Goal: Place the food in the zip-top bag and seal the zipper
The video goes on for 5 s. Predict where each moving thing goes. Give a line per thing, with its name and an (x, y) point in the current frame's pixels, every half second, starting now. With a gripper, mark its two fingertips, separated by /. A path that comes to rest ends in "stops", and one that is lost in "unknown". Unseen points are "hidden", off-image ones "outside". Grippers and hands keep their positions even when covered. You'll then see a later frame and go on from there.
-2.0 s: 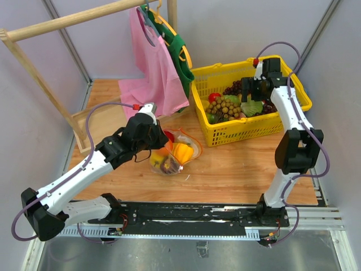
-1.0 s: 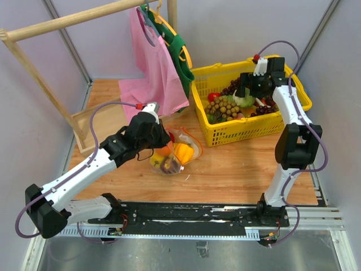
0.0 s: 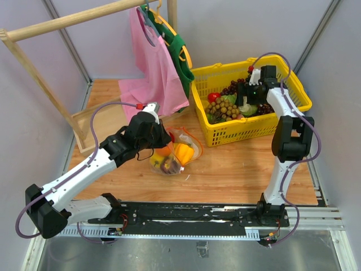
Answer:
green cabbage: (248, 108) (256, 100) (243, 101) (203, 125) (187, 145) (185, 146) (184, 147) (186, 150) (189, 158) (187, 160) (185, 163)
robot's right gripper: (236, 105)/(251, 104) (244, 94)/(259, 92) (231, 96)/(247, 91) (191, 128)/(200, 116) (177, 150)/(182, 136) (174, 153)/(181, 136) (173, 153)/(180, 136) (175, 157)/(182, 138) (168, 154)/(175, 135) (172, 152)/(181, 131) (199, 158)/(210, 147)

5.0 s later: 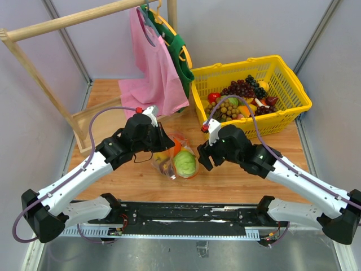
green cabbage: (185, 163) (184, 162) (182, 158) (182, 156) (182, 159) (182, 158) (183, 157) (179, 160) (172, 165) stops
clear zip-top bag with orange zipper: (175, 156) (177, 155) (180, 151) (184, 149) (187, 151) (187, 150) (186, 148) (177, 155) (164, 165) stops
robot's left gripper: (174, 143)/(174, 143) (174, 144)/(174, 144) (173, 145)/(173, 145) (169, 150)/(169, 150) (169, 151)/(169, 151) (170, 153)/(170, 153) (170, 155)/(170, 155) (172, 151)/(172, 151) (170, 152)/(170, 152) stops
robot's right gripper: (199, 159)/(210, 149) (197, 171)/(205, 164) (195, 158)/(196, 157) (204, 140)/(205, 140) (206, 140)/(206, 139) (188, 135)/(188, 135) (187, 135)/(187, 135) (186, 131)/(188, 130) (190, 149)/(201, 140) (187, 161)/(199, 154) (185, 155)/(198, 151)

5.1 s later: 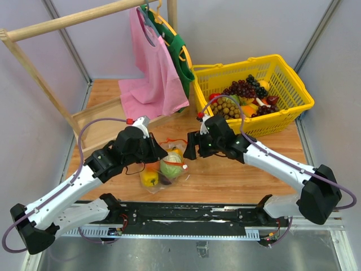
green cabbage: (171, 164) (173, 161) (175, 158) (177, 159) (180, 161) (180, 159) (180, 157) (188, 156) (195, 155) (203, 156) (211, 156)
clear zip-top bag with orange zipper: (164, 166) (169, 158) (174, 150) (174, 151) (174, 152) (173, 152) (170, 151) (177, 151) (185, 152) (193, 157) (201, 162)
robot's left gripper: (167, 153)/(167, 153) (166, 154)/(166, 154) (165, 155)/(167, 155) (146, 144)/(162, 140) (155, 148)/(166, 146) (158, 144)/(158, 144) (157, 145)/(157, 145) (157, 149)/(157, 149) (147, 121)/(164, 120) (175, 123)/(186, 123) (173, 147)/(184, 148)
robot's right gripper: (185, 155)/(198, 151) (184, 158)/(189, 156) (180, 138)/(181, 137) (183, 138)/(183, 137) (182, 135)/(182, 134) (183, 136)/(187, 131) (190, 146)/(194, 142) (198, 133)/(198, 132) (200, 140)/(200, 140) (198, 140)/(198, 139) (197, 134)/(197, 134)

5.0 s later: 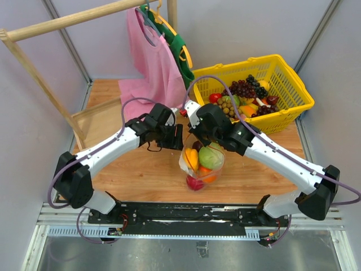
green cabbage: (211, 156) (205, 154) (199, 152) (192, 155) (185, 158) (180, 164) (176, 168) (177, 167) (179, 164) (180, 162) (181, 160)
clear zip-top bag with orange zipper: (201, 162) (195, 158) (190, 154) (185, 154) (178, 154) (177, 157) (176, 159) (175, 158) (175, 156) (177, 155) (179, 156)
robot's left gripper: (173, 147)/(184, 149) (158, 142)/(174, 140) (170, 158)/(184, 156) (165, 147)/(165, 147) (158, 148)/(158, 148) (156, 148)/(156, 148) (157, 147)/(157, 147) (156, 147)/(156, 147) (141, 145)/(145, 145) (153, 141)/(166, 145) (175, 157)/(185, 164)
robot's right gripper: (197, 135)/(197, 134) (197, 131)/(197, 131) (196, 130)/(197, 130) (206, 134)/(206, 134) (209, 140)/(217, 132) (204, 156)/(209, 143) (199, 178)/(200, 163) (191, 166)/(191, 165) (193, 156)/(194, 156) stops

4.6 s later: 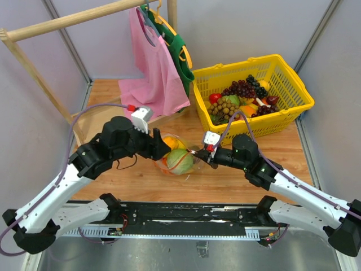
robot's left gripper: (159, 143)/(171, 149) (175, 157)/(183, 163) (182, 153)/(182, 153) (184, 151)/(184, 151) (181, 146)/(185, 151) (189, 150)/(190, 151) (190, 153)/(190, 153) (188, 151)/(190, 154) (192, 145)/(196, 153) (196, 151)/(199, 158) (196, 155)/(197, 156)

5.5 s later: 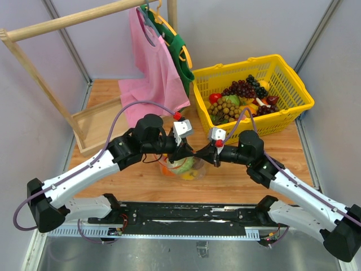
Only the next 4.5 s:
robot's right gripper: (194, 153)/(194, 153) (191, 159)/(192, 153) (190, 156)/(190, 155) (191, 154)/(191, 154) (194, 150)/(194, 150) (190, 160)/(191, 151) (186, 155)/(186, 155) (189, 153)/(189, 153) (195, 154)/(196, 147) (190, 159)/(190, 153)

